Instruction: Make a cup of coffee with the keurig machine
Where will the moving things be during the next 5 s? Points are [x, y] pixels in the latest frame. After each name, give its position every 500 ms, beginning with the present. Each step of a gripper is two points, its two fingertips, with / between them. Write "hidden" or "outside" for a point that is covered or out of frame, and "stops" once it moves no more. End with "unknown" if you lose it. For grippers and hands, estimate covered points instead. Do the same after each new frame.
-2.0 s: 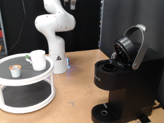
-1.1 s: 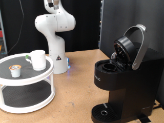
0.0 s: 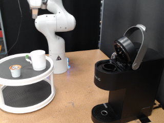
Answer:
white coffee pod with orange rim: [15, 71] [15, 71] [15, 71] [15, 71] [15, 71] [15, 71] [15, 71] [15, 71] [15, 71] [15, 70] [16, 61]
white robot gripper: [34, 18]/[32, 14] [21, 23]/[21, 18] [20, 26]/[20, 21] [20, 39]/[20, 33] [18, 50]/[18, 43] [16, 59]/[16, 51] [16, 67]/[16, 59] [18, 72]/[17, 65] [19, 73]/[18, 66] [18, 71]/[17, 66] [18, 60]/[17, 57]

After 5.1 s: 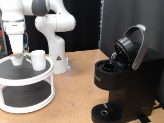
white coffee pod with orange rim: [17, 59] [20, 53] [35, 53] [49, 49] [65, 43] [73, 43] [86, 43] [95, 46] [97, 47] [99, 48] [101, 49]
white robot gripper: [18, 57]/[17, 54] [21, 51]/[20, 48] [36, 51]/[35, 48] [49, 47]/[48, 44] [65, 41]/[63, 39] [74, 42]/[71, 40] [87, 40]/[84, 39] [96, 44]/[92, 42] [98, 45]/[94, 43] [100, 45]/[96, 44] [102, 46]/[99, 45]

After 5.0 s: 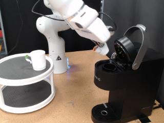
white coffee pod with orange rim: [101, 49] [106, 54] [107, 59] [107, 62] [108, 64] stops
white robot gripper: [102, 46]/[99, 45] [108, 51]/[103, 49] [108, 55]/[104, 53] [109, 59]/[105, 57] [111, 61]/[106, 59] [115, 63]/[105, 59] [119, 65]/[104, 59] [117, 62]/[101, 56] [115, 57]/[97, 52] [113, 58]/[96, 52] [111, 59]/[95, 53]

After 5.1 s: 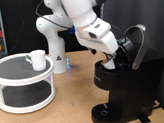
white robot gripper: [110, 59]/[95, 54] [111, 62]/[95, 55] [112, 64]/[96, 57] [112, 65]/[97, 60] [112, 65]/[98, 60] [112, 65]/[98, 60] [113, 65]/[99, 60] [113, 64]/[99, 61] [113, 64]/[99, 61] [112, 63]/[97, 60] [111, 62]/[95, 59]

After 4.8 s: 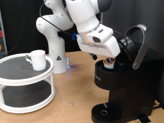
white robot gripper: [111, 62]/[95, 59] [111, 62]/[95, 59] [113, 61]/[99, 60] [113, 61]/[99, 60] [114, 61]/[100, 61] [114, 62]/[100, 61] [113, 62]/[100, 61] [112, 62]/[99, 62] [112, 64]/[98, 63] [113, 62]/[98, 61] [114, 55]/[99, 56]

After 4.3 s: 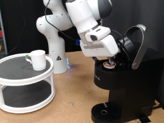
white robot gripper: [113, 65]/[98, 63] [114, 58]/[99, 58] [115, 52]/[100, 53] [114, 45]/[99, 48] [105, 42]/[91, 44] [98, 46]/[84, 43] [94, 46]/[81, 43] [92, 43]/[83, 41] [91, 41]/[83, 40] [94, 39]/[87, 37] [105, 33]/[98, 30]

